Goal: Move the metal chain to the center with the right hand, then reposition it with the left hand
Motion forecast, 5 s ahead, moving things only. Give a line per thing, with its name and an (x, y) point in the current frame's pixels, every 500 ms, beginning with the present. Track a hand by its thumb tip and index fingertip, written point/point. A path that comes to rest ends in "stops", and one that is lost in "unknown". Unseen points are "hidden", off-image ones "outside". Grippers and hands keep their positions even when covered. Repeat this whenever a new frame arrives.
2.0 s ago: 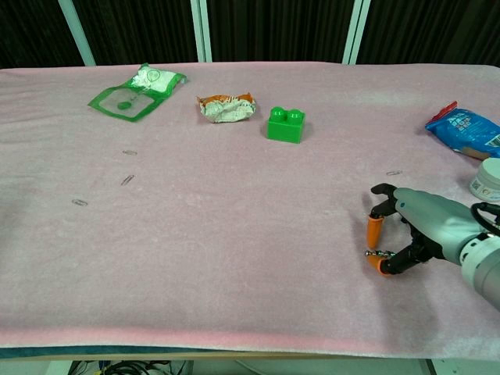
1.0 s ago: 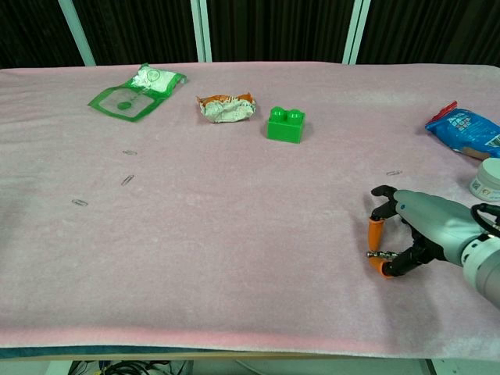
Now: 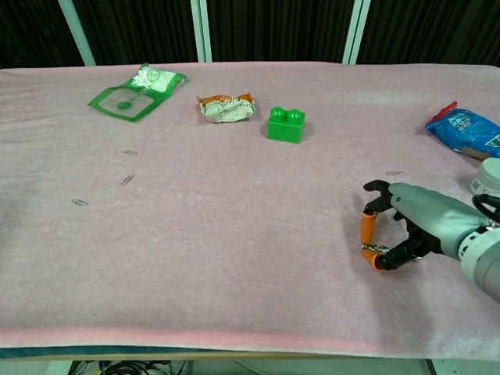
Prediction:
metal ball chain: (391, 252) (395, 207) (417, 171) (422, 173) (411, 183) (404, 189) (403, 165) (399, 150) (393, 149) (387, 152) (380, 147)
paper clip: hidden hidden (413, 210) (413, 210) (413, 210) (409, 210) (407, 184) (405, 169) (398, 167) (391, 170) (385, 166)
paper clip: (394, 173) (394, 173) (394, 173) (394, 173) (394, 173) (394, 173) (394, 173) (394, 173) (394, 173) (392, 171) (385, 167)
right robot hand: (365, 252)/(366, 243) (379, 198)/(381, 189) (406, 156)/(407, 149) (412, 158)/(414, 151) (403, 166)/(405, 160) (395, 174)/(397, 167) (394, 149)/(396, 142) (389, 135)/(392, 130) (384, 133)/(387, 128) (379, 135)/(382, 130) (373, 132)/(376, 127)

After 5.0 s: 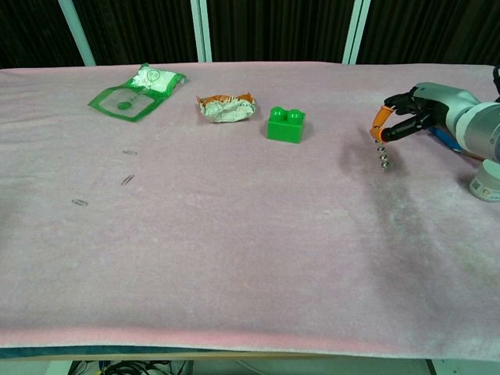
metal ball chain: (380, 147) (362, 144) (294, 176) (253, 178) (232, 185) (222, 194) stops
paper clip: (385, 166) (374, 153) (312, 180) (271, 184) (255, 189) (247, 190) stops
paper clip: (385, 167) (373, 156) (312, 183) (272, 187) (255, 190) (248, 190) stops
right robot hand: (373, 132)/(376, 127) (345, 137)/(346, 130) (274, 175)/(275, 166) (234, 174)/(235, 165) (208, 184)/(210, 169) (206, 187)/(205, 145) (258, 140)/(258, 79) outside outside outside outside

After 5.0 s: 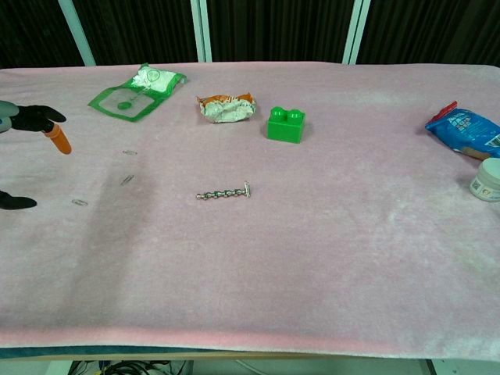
left robot hand: (34, 203)/(67, 152) (88, 196)/(113, 156) (149, 188)/(167, 159) (176, 193)/(189, 174) (193, 204)/(202, 185) (199, 204)/(204, 188) (198, 198)/(201, 186) (200, 195)/(202, 186) (202, 194)/(203, 186) (202, 192)/(202, 185) (202, 188)/(202, 182)

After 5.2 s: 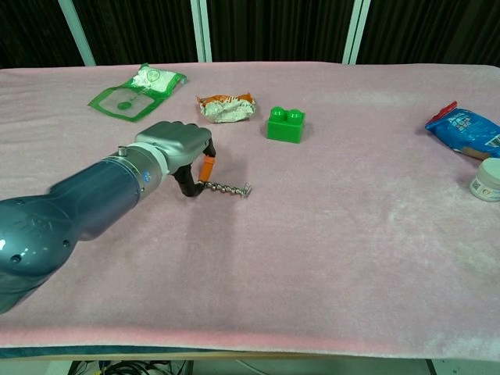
metal ball chain: (223, 188) (191, 160) (138, 138) (83, 145) (63, 169) (61, 170) (60, 163) (90, 134) (115, 139) (120, 155) (116, 158)
paper clip: (246, 191) (213, 171) (160, 155) (104, 165) (81, 189) (78, 189) (78, 183) (106, 154) (127, 158) (130, 173) (127, 175)
paper clip: (248, 191) (215, 171) (161, 155) (106, 165) (83, 188) (80, 189) (80, 182) (107, 154) (128, 158) (130, 173) (128, 175)
paper clip: hidden hidden (80, 202) (80, 202) (80, 202) (79, 194) (77, 184) (105, 154) (126, 159) (129, 173) (126, 176)
left robot hand: (202, 187)/(202, 180) (170, 153)/(174, 147) (118, 126)/(124, 120) (63, 129)/(70, 124) (44, 150)/(51, 146) (41, 151)/(49, 147) (41, 146)/(49, 141) (75, 117)/(82, 113) (103, 122)/(111, 118) (109, 138)/(117, 134) (107, 142)/(115, 138)

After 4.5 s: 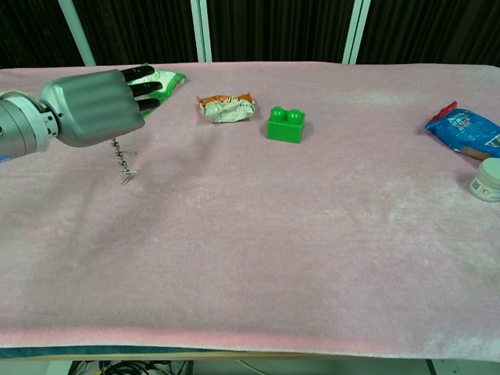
metal ball chain: (120, 155) (116, 158) (112, 151) (106, 129) (108, 119) (118, 130) (121, 136) (125, 138) (124, 132) (125, 125) (140, 125)
paper clip: (130, 173) (127, 175) (123, 168) (117, 144) (118, 133) (127, 143) (129, 149) (131, 151) (131, 146) (140, 141) (161, 139)
paper clip: (130, 173) (128, 175) (124, 168) (118, 144) (119, 133) (127, 143) (130, 149) (132, 151) (132, 146) (140, 141) (162, 139)
paper clip: (129, 173) (126, 176) (122, 168) (116, 145) (117, 134) (126, 144) (128, 149) (130, 152) (130, 147) (139, 143) (161, 140)
paper clip: (127, 180) (126, 179) (121, 171) (116, 148) (117, 136) (125, 145) (128, 150) (131, 152) (131, 147) (140, 142) (161, 140)
paper clip: (130, 152) (130, 152) (130, 152) (130, 152) (130, 152) (130, 152) (130, 152) (130, 153) (131, 148) (140, 143) (162, 140)
left robot hand: (109, 138)/(117, 134) (107, 142)/(115, 138) (103, 136)/(111, 132) (97, 114)/(104, 110) (98, 104)/(106, 100) (109, 116)/(116, 113) (113, 122)/(121, 118) (117, 124)/(125, 120) (115, 119)/(123, 115) (111, 111)/(119, 106) (120, 114)/(126, 108)

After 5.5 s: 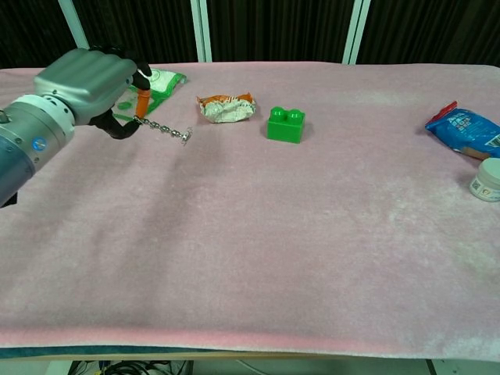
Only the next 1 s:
metal ball chain: (160, 127) (204, 155) (216, 172)
paper clip: (187, 136) (228, 158) (240, 170)
paper clip: (187, 136) (229, 158) (242, 169)
paper clip: (186, 138) (227, 160) (239, 173)
paper clip: (187, 138) (228, 161) (240, 174)
paper clip: (187, 137) (231, 163) (246, 179)
left robot hand: (137, 123)/(140, 116) (185, 147)/(190, 136) (190, 161)/(208, 117)

